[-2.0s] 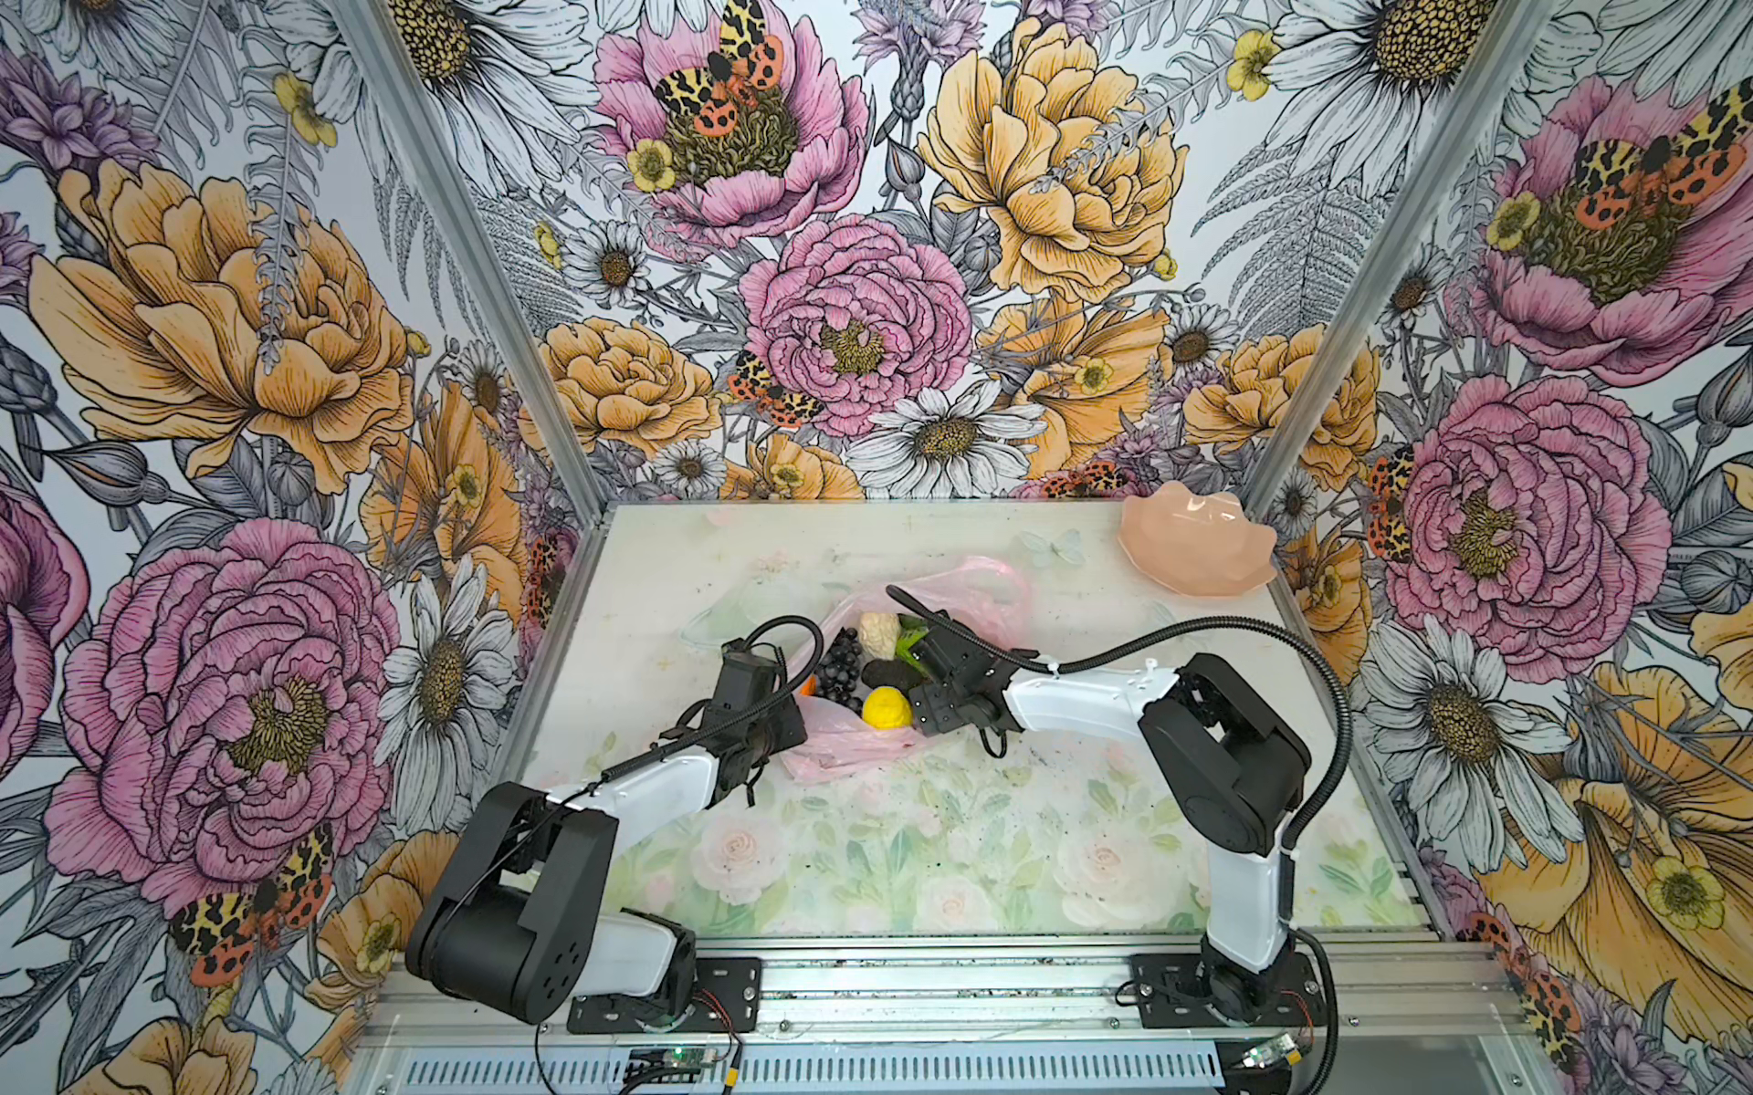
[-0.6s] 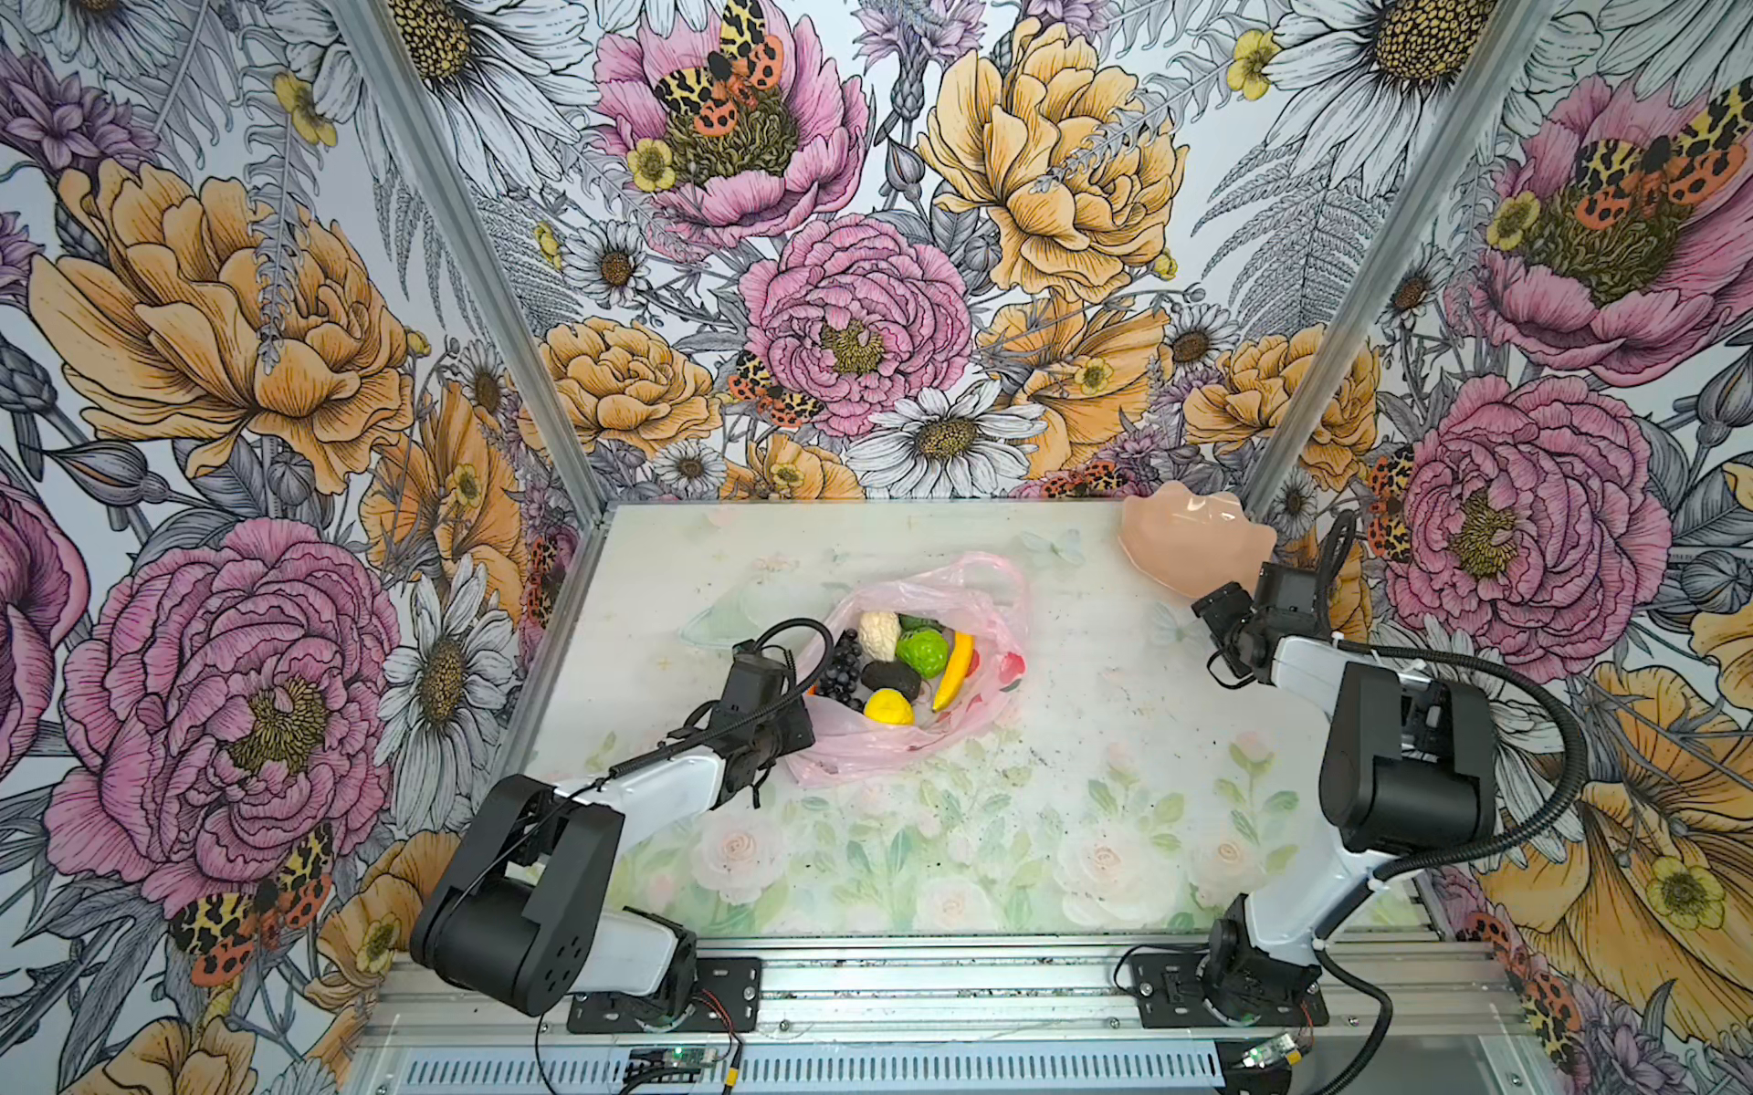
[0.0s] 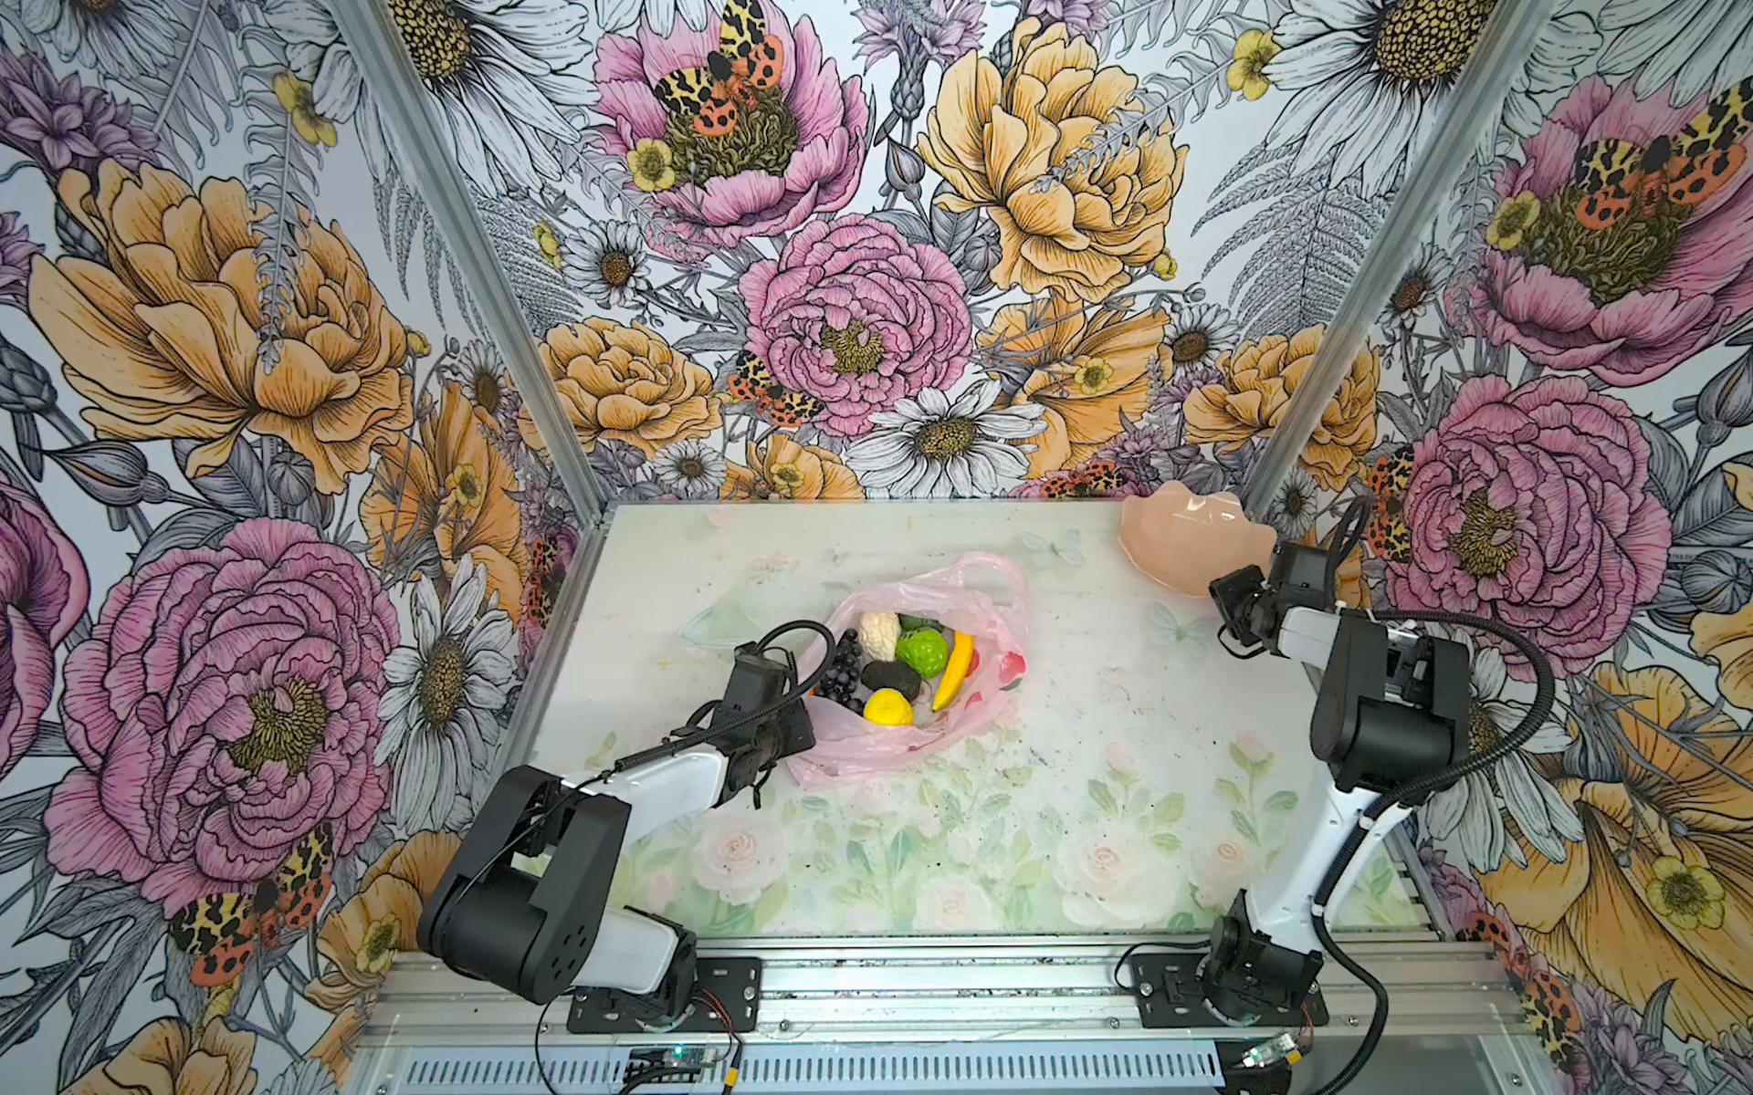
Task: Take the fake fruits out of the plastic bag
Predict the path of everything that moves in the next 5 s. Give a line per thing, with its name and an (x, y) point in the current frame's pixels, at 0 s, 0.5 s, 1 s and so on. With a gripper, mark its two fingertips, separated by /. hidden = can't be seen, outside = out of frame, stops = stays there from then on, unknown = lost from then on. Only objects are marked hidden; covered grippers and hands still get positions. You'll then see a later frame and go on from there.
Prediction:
peach scalloped bowl: (1197, 539) (1183, 550) (1171, 565) (1115, 633) (1073, 706) (1052, 748) (1044, 764) stops
robot's left gripper: (794, 722)/(799, 721) (794, 721)/(802, 719) (793, 721)/(803, 719) (792, 722)/(802, 719) (793, 720)/(802, 718) (794, 718)/(803, 716) (793, 718)/(803, 716) (788, 719)/(807, 715) (762, 694)/(813, 684) (773, 680)/(819, 674) (766, 706)/(778, 703)
robot's right gripper: (1214, 581)/(1225, 604) (1210, 595)/(1212, 599) (1205, 622)/(1206, 624) (1159, 684)/(1159, 686) (1135, 755)/(1136, 757) (1112, 809)/(1114, 811) (1103, 783)/(1138, 816) (1128, 710)/(1178, 747) (987, 656)/(1045, 659) (905, 671)/(957, 663) (872, 703)/(918, 691)

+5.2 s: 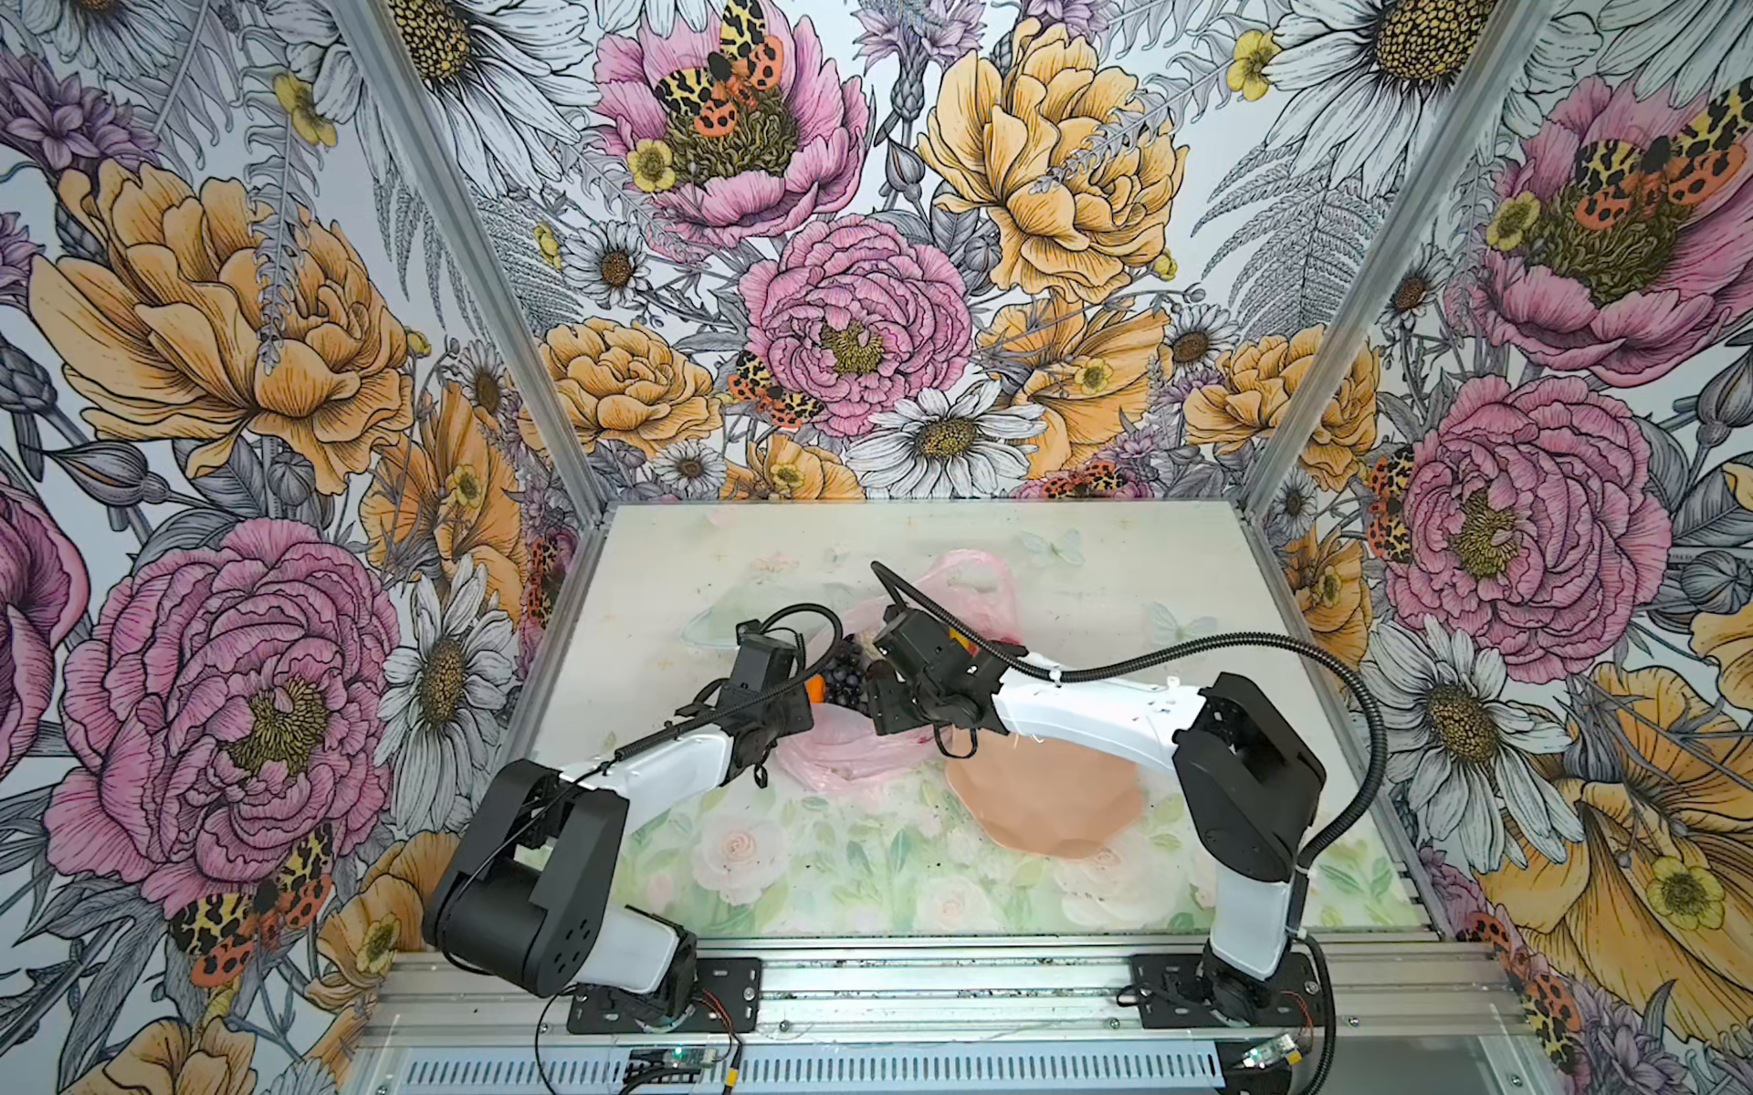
robot's right gripper: (872, 705)/(918, 693) (874, 698)/(923, 688) (881, 705)/(932, 693) (892, 717)/(932, 706) (885, 692)/(923, 681) (902, 656)/(942, 647) (993, 666)/(1034, 663) (1039, 703)/(1079, 704) (1020, 742)/(1060, 741) stops

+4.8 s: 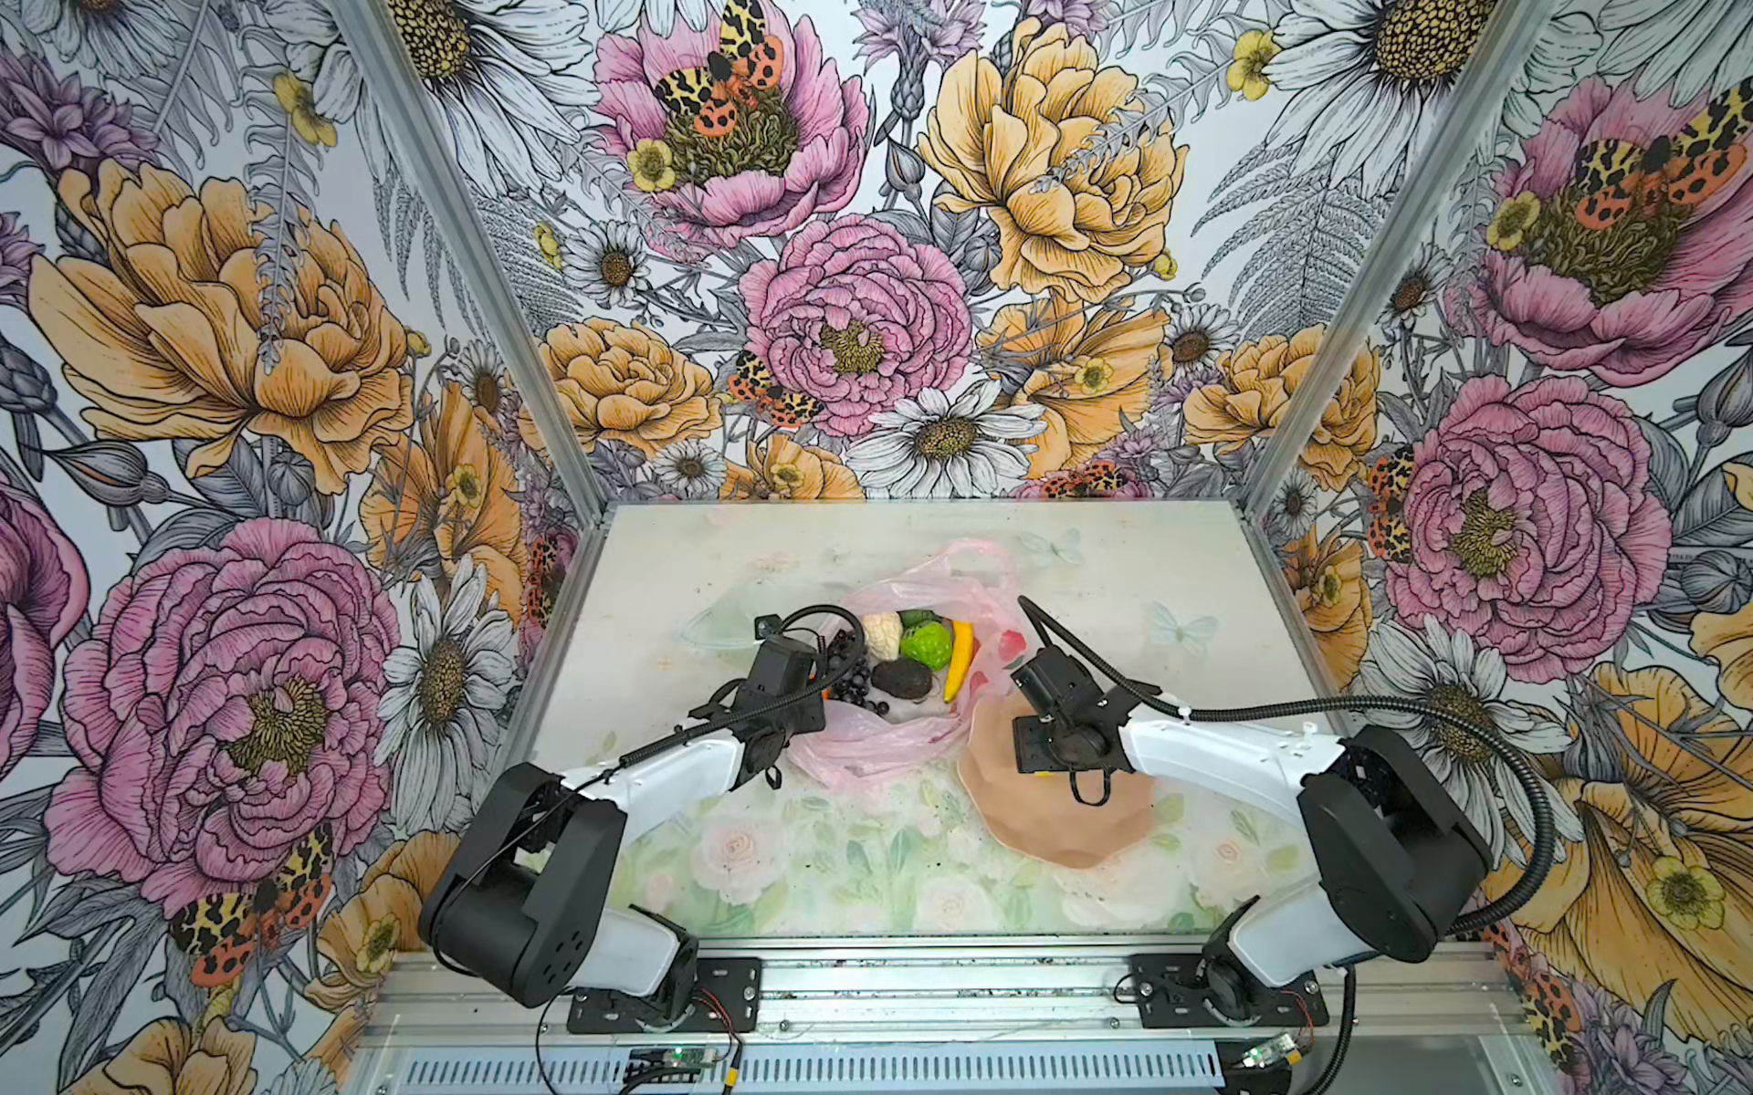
dark avocado: (898, 676) (898, 676) (898, 676) (898, 676) (898, 676) (895, 681) (892, 684) (890, 683) (890, 683) (898, 675) (934, 672)
robot's right gripper: (1021, 749)/(1065, 747) (1016, 745)/(1071, 740) (978, 680)/(1032, 674) (899, 674)/(944, 662) (887, 686)/(931, 669) (879, 700)/(913, 684) (873, 697)/(912, 674) (875, 687)/(907, 669) (878, 687)/(910, 669) (883, 693)/(909, 678) (915, 676)/(944, 662)

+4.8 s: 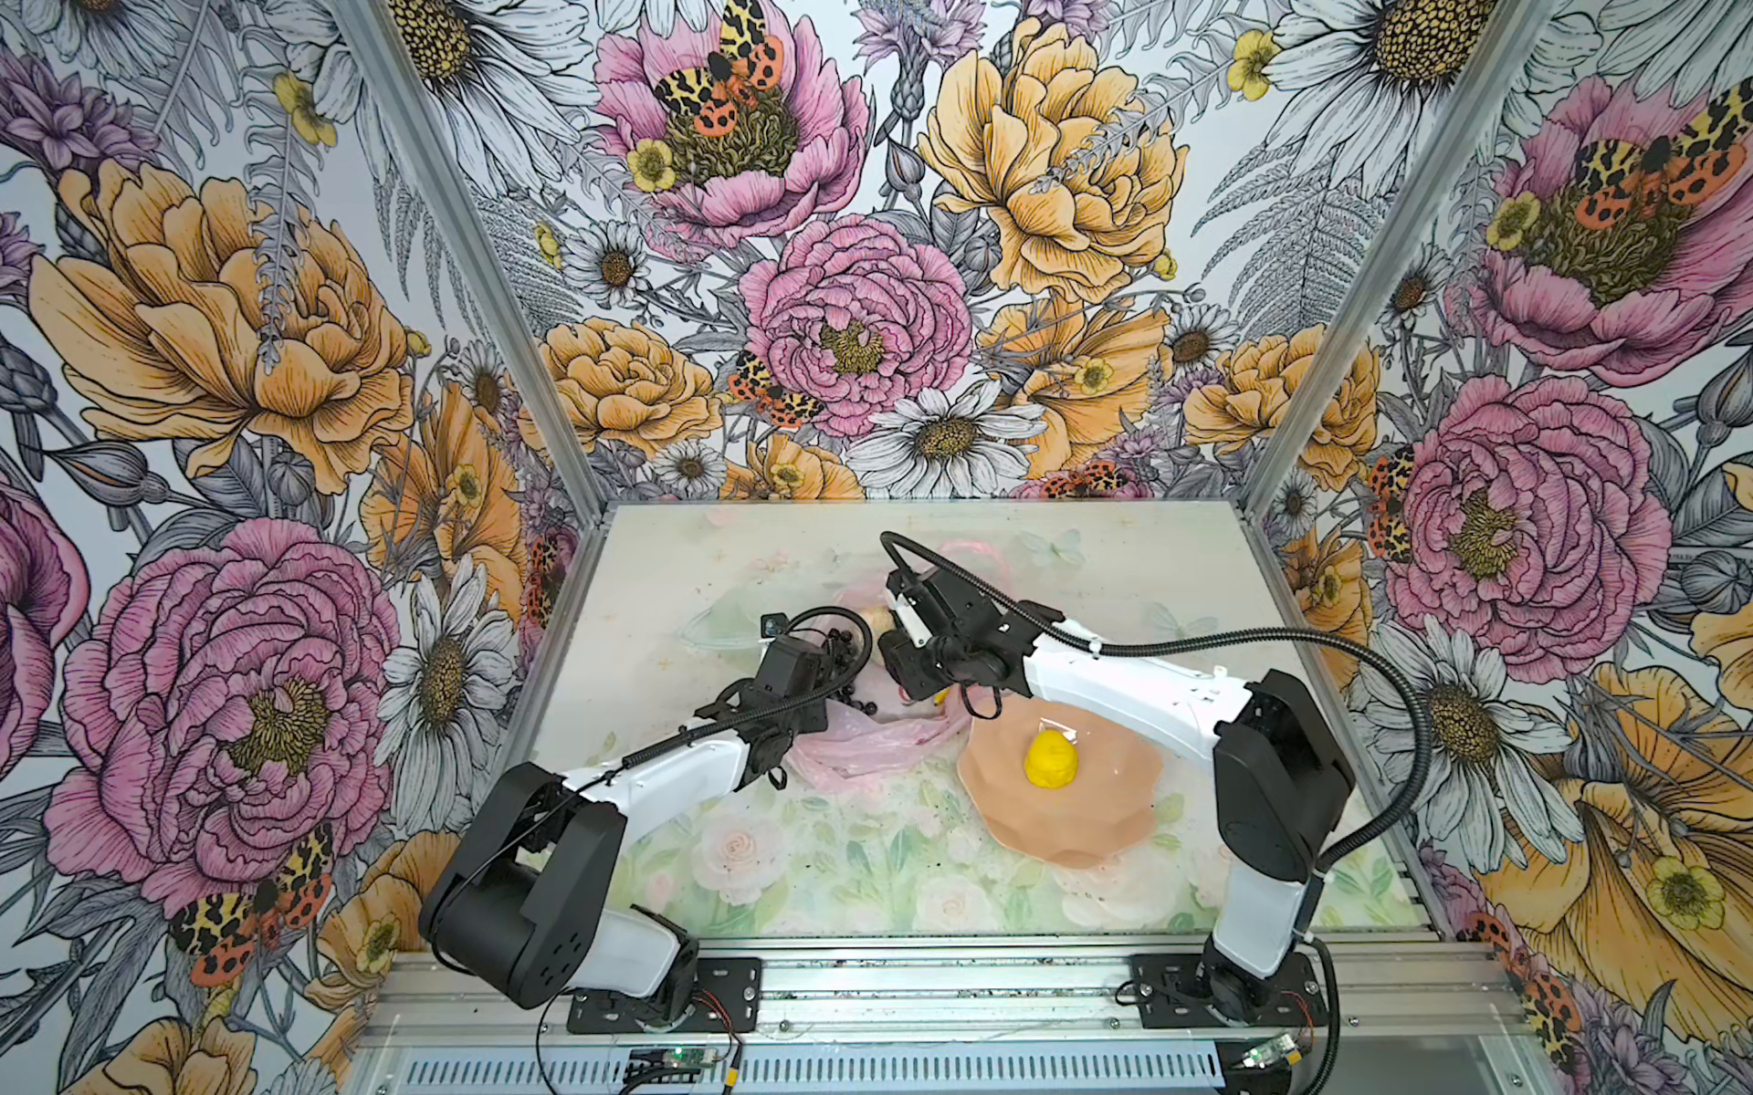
dark avocado: (907, 665) (982, 683) (1098, 717) (1100, 751) (1093, 762) (1082, 764) stops
robot's right gripper: (894, 672)/(921, 657) (969, 686)/(1000, 673) (1083, 723)/(1116, 722) (1086, 759)/(1119, 759) (1076, 767)/(1109, 768) (1066, 771)/(1099, 771) (1064, 771)/(1100, 771) (1061, 745)/(1105, 745) (984, 662)/(1028, 658) (918, 655)/(962, 640) (902, 651)/(944, 632)

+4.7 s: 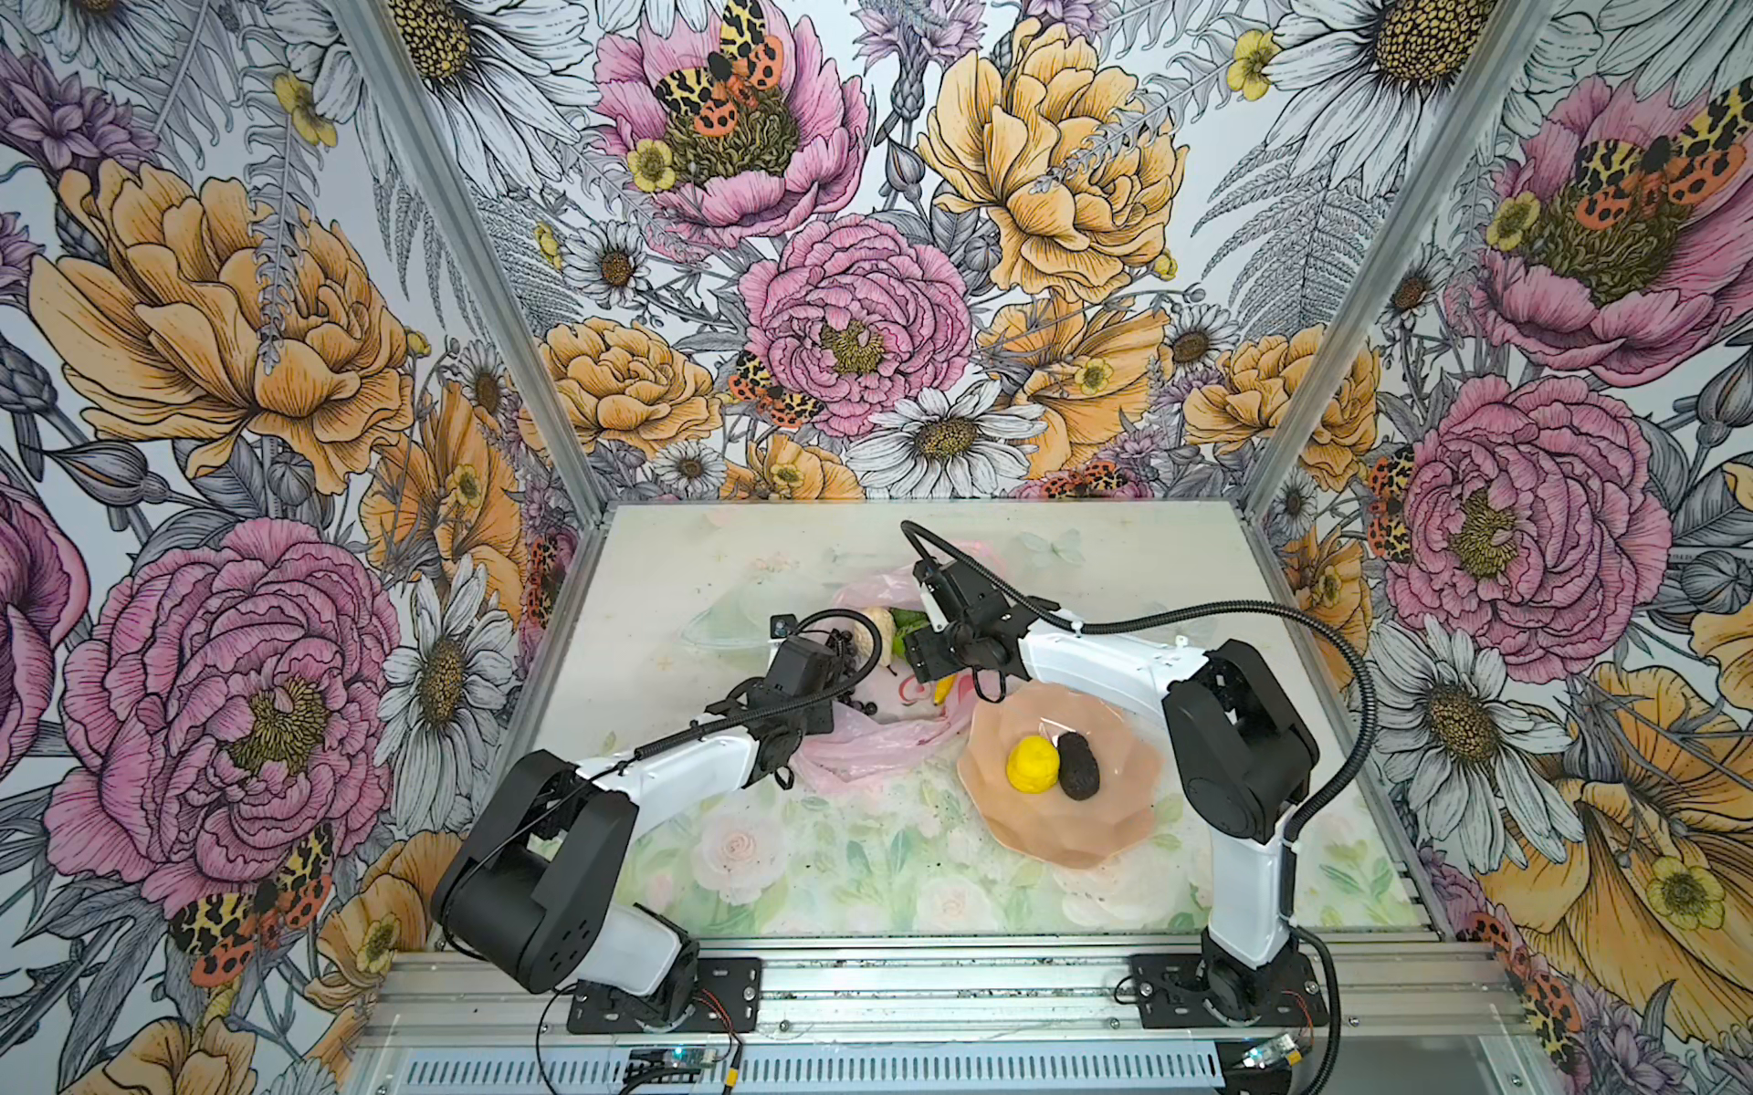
bumpy green fruit: (920, 643) (915, 640) (910, 636) (918, 634) (938, 637) (970, 671) (998, 734) (1013, 775) (1029, 795) (1044, 804) hidden
robot's right gripper: (909, 655)/(953, 637) (897, 647)/(938, 629) (889, 639)/(925, 622) (893, 642)/(927, 625) (924, 641)/(960, 625) (968, 676)/(1005, 660) (1001, 745)/(1039, 728) (1005, 784)/(1042, 767) (1021, 809)/(1059, 791) (1032, 810)/(1071, 794) (1034, 804)/(1073, 786)

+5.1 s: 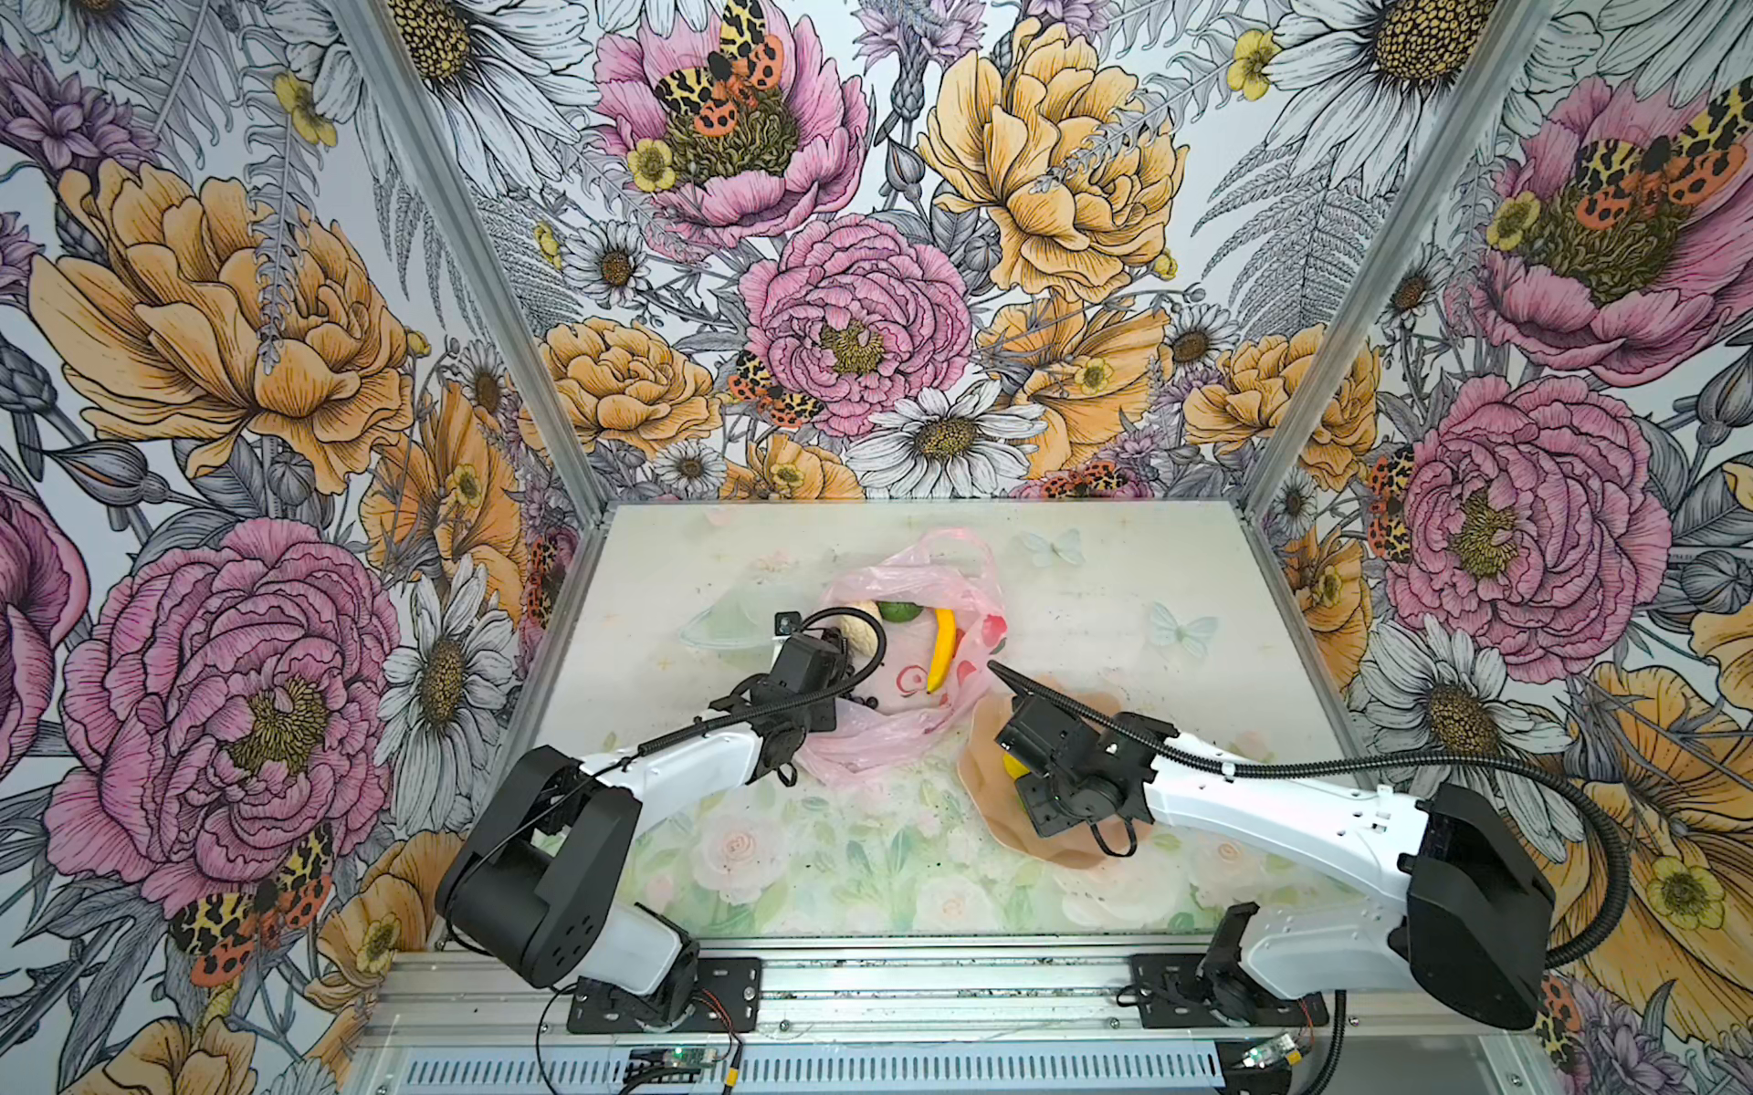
robot's right gripper: (1035, 804)/(1073, 786) (1028, 804)/(1078, 782) (1020, 792)/(1078, 768) (979, 716)/(1035, 697) (897, 661)/(934, 653) (870, 637)/(908, 636) (860, 609)/(903, 623) (841, 609)/(885, 624) (840, 620)/(875, 630) (862, 622)/(896, 623) (928, 669)/(963, 655)

